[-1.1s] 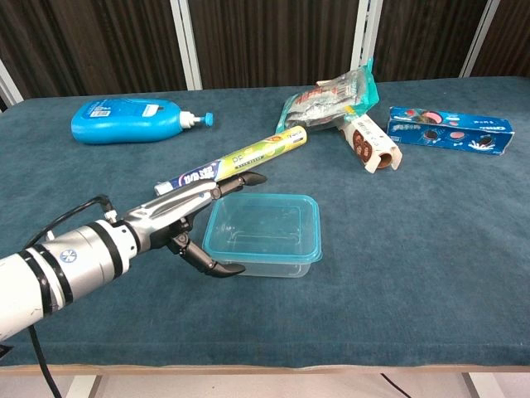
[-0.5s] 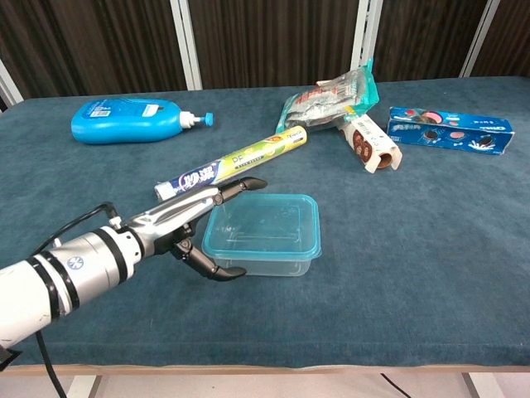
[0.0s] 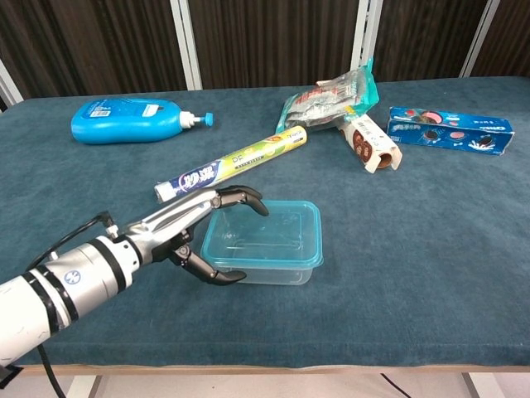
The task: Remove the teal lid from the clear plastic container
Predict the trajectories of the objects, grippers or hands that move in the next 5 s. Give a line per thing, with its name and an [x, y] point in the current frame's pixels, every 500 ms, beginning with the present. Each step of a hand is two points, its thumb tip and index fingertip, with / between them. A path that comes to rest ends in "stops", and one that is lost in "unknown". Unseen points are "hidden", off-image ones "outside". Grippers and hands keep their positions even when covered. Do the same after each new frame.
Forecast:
teal plastic lid: [263, 234] [262, 239] [260, 240] [257, 240] [256, 239] [255, 238] [252, 237] [246, 234] [246, 234] [250, 230] [261, 211]
clear plastic container: [263, 244] [262, 248] [260, 250] [257, 251] [256, 250] [255, 249] [253, 249] [248, 247] [248, 249] [250, 249] [255, 242]
left robot hand: [246, 275]/[267, 215] [245, 280]/[265, 222] [242, 281]/[261, 226] [240, 282]/[259, 228] [239, 281]/[257, 228] [237, 280]/[256, 227] [236, 280]/[253, 227] [232, 279]/[249, 225] [230, 279]/[249, 226] [233, 271]/[250, 203] [225, 241]/[236, 153]
right robot hand: outside [462, 268]/[420, 194] [321, 282]/[298, 248] [299, 279]/[281, 249] [298, 275]/[281, 244] [297, 269]/[280, 239] [292, 259]/[277, 229] [283, 246]/[273, 219] [277, 245]/[280, 228] [272, 249]/[291, 239] [272, 236]/[296, 227]

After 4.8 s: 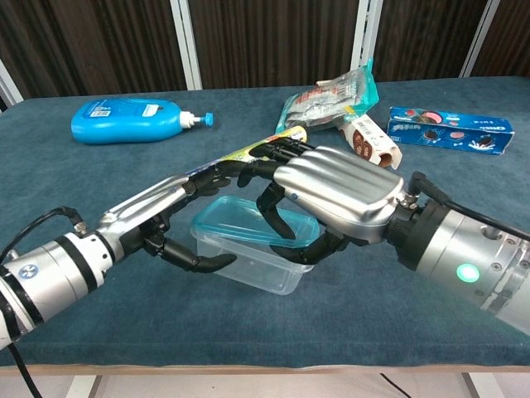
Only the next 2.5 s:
teal plastic lid: [255, 222] [270, 195] [296, 158] [421, 161] [417, 217] [413, 226]
clear plastic container: [253, 247] [257, 234] [236, 237] [238, 249] stops
left robot hand: [236, 257]/[251, 167] [209, 218]/[213, 132] [172, 202]/[180, 117] [110, 216]/[132, 130] [95, 234]/[123, 147] [49, 277]/[99, 183]
right robot hand: [270, 246]/[293, 238] [274, 220]/[300, 211] [300, 180]/[327, 172] [422, 178]/[446, 171] [413, 246]/[380, 169] [520, 244]/[471, 132]

